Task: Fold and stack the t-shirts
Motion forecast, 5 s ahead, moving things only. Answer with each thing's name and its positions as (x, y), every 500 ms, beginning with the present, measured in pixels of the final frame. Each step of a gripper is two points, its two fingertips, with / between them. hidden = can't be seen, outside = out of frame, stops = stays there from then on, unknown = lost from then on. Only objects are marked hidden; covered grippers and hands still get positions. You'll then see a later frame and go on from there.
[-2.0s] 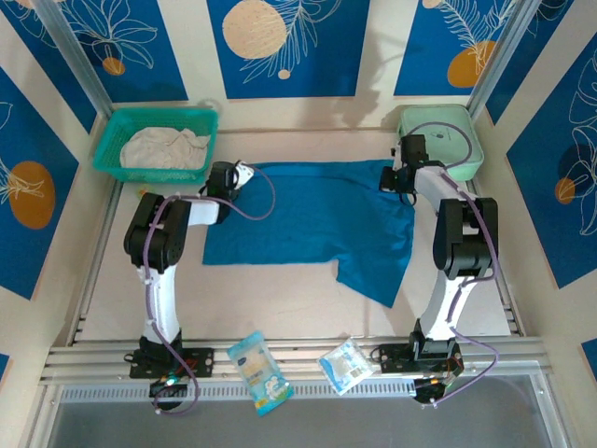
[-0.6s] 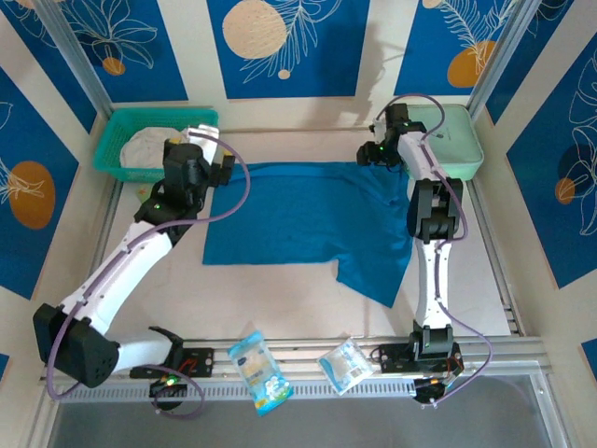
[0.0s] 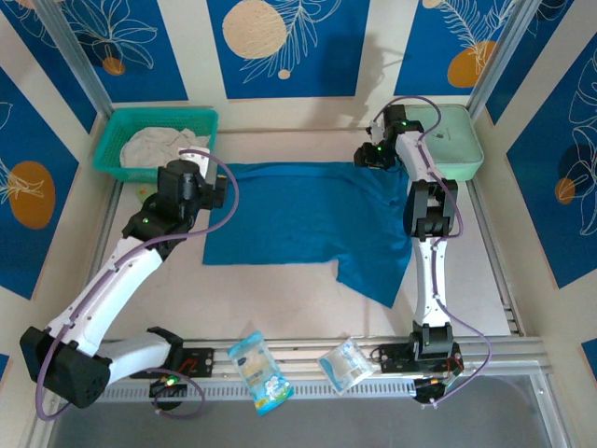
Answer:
robot's left gripper: (178, 171)/(217, 178) (178, 172)/(217, 179) (177, 172)/(217, 179) (176, 173)/(216, 179) (177, 175)/(217, 182) (177, 176)/(217, 183) (176, 180)/(215, 185) (180, 242)/(206, 237) (193, 264)/(209, 256) (197, 264)/(210, 257) (205, 260)/(206, 260)
robot's right gripper: (358, 165)/(370, 166) (360, 167)/(367, 168) (363, 175)/(363, 175) (360, 180)/(360, 180) (354, 202)/(354, 202) (345, 198)/(345, 198) (340, 198)/(348, 201) (356, 169)/(373, 175) (367, 194)/(383, 199) (366, 192)/(381, 197) (365, 190)/(379, 193)

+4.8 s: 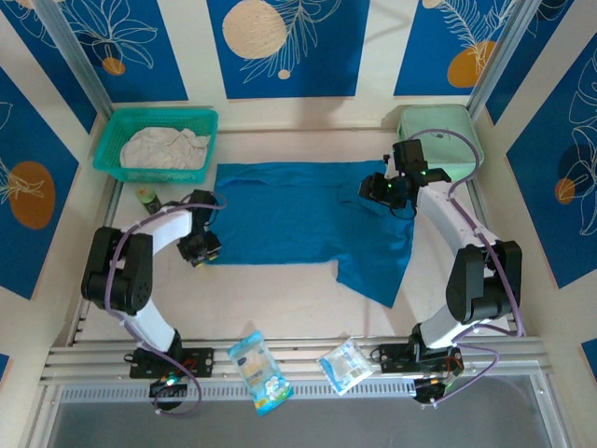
blue t-shirt: (315, 221) (314, 222) (314, 222) (314, 221) (315, 222) (315, 223) (317, 226) (316, 238) (312, 235) (310, 225) (308, 218)
robot's left gripper: (202, 262)/(210, 258) (205, 259)/(206, 259) (210, 243)/(210, 242) (207, 239)/(207, 239) (207, 240)/(208, 240) (208, 240)/(209, 240) (206, 245)/(206, 245) (198, 263)/(199, 263) (198, 260)/(198, 259) (195, 243)/(196, 243) (195, 230)/(195, 229)
robot's right gripper: (365, 193)/(379, 197) (365, 180)/(385, 175) (365, 268)/(370, 244) (396, 322)/(391, 303) (393, 311)/(388, 296) (391, 304)/(389, 298) (395, 301)/(395, 301) (400, 307)/(400, 307) (393, 281)/(393, 281) (388, 231)/(388, 231) (385, 198)/(385, 198)

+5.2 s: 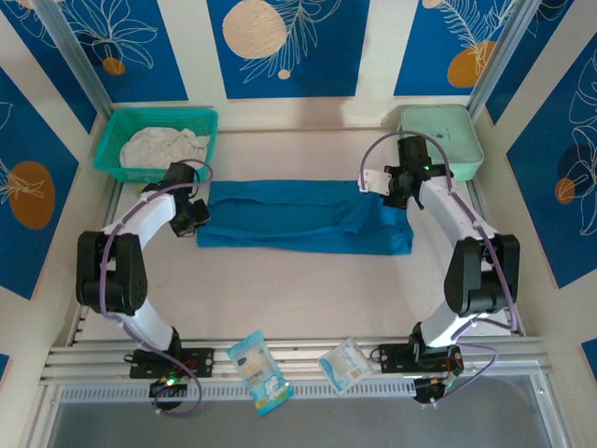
blue t-shirt: (307, 216) (307, 216) (307, 216) (307, 216) (307, 216) (307, 216) (306, 218) (303, 223) (300, 227) (297, 231) (295, 233)
robot's left gripper: (198, 226)/(199, 226) (192, 227)/(206, 221) (183, 225)/(208, 214) (170, 213)/(201, 201) (210, 180)/(211, 180) (230, 185)/(230, 185) (228, 196)/(228, 196) (218, 227)/(218, 227) (237, 266)/(238, 266) (258, 295)/(258, 295) (265, 300)/(266, 300)
robot's right gripper: (384, 192)/(384, 192) (379, 192)/(379, 192) (377, 188)/(385, 179) (366, 209)/(379, 212) (372, 240)/(372, 240) (372, 241)/(372, 241) (372, 235)/(372, 235) (369, 223)/(369, 223) (358, 181)/(358, 181) (334, 173)/(334, 173) (324, 171)/(324, 171)

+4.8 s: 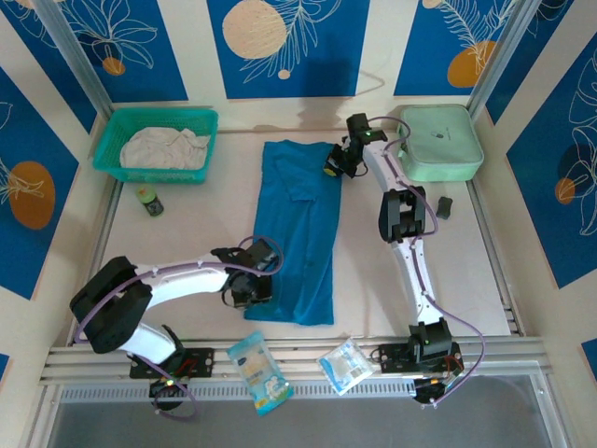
robot's left gripper: (263, 300)/(263, 300) (266, 294)/(269, 293) (233, 227)/(258, 229) (213, 196)/(250, 217) (239, 236)/(250, 274) (254, 287)/(243, 318) (250, 302)/(238, 325) (251, 303)/(240, 322) (253, 307)/(243, 323) (250, 314)/(246, 320) (253, 308)/(253, 309)
robot's right gripper: (326, 172)/(326, 172) (322, 169)/(322, 169) (325, 118)/(331, 121) (329, 190)/(350, 167) (346, 273)/(348, 240) (335, 317)/(324, 295) (338, 324)/(327, 308) (337, 326)/(328, 314) (334, 324)/(328, 314) (334, 324)/(329, 317) (330, 320)/(330, 320)

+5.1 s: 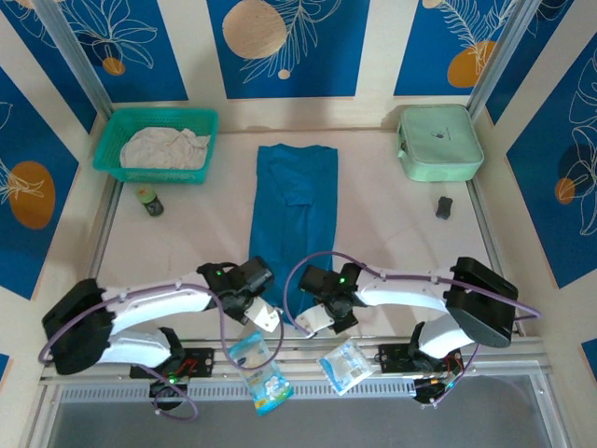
blue t-shirt: (294, 232) (294, 220) (294, 210) (294, 205) stops
robot's left gripper: (255, 303)/(254, 304) (250, 289)/(250, 290) (258, 231)/(258, 231) (259, 214)/(259, 215) (260, 212)/(260, 213) (254, 193)/(254, 206) (243, 171)/(246, 185) (247, 214)/(242, 233) (256, 235)/(248, 255) (258, 246)/(249, 264) (259, 247)/(250, 264)
robot's right gripper: (332, 320)/(332, 320) (332, 293)/(332, 293) (327, 231)/(327, 231) (332, 214)/(332, 214) (331, 203)/(331, 203) (330, 199)/(334, 189) (334, 195)/(339, 176) (335, 251)/(328, 231) (338, 267)/(328, 250) (337, 264)/(328, 249) (336, 262)/(328, 248)

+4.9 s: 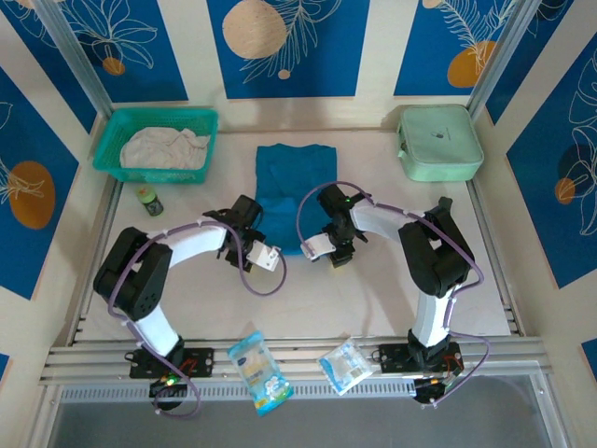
blue t-shirt: (294, 201) (295, 200) (290, 202) (290, 205) (304, 217) (310, 237) (310, 256) (310, 259) (308, 255) (309, 254) (309, 249)
robot's left gripper: (259, 246)/(250, 264) (261, 247)/(251, 262) (257, 254)/(254, 258) (254, 255)/(254, 255) (258, 245)/(258, 246) (257, 267)/(257, 268) (255, 288)/(255, 289) (254, 276)/(254, 276) (259, 243)/(259, 244) (272, 220)/(272, 221) (277, 213)/(277, 213)
robot's right gripper: (336, 262)/(328, 248) (333, 260)/(326, 248) (328, 251)/(327, 249) (327, 252)/(327, 252) (336, 268)/(336, 268) (342, 292)/(342, 292) (349, 310)/(349, 310) (352, 294)/(352, 294) (352, 258)/(352, 258) (354, 235)/(354, 235) (353, 227)/(353, 227)

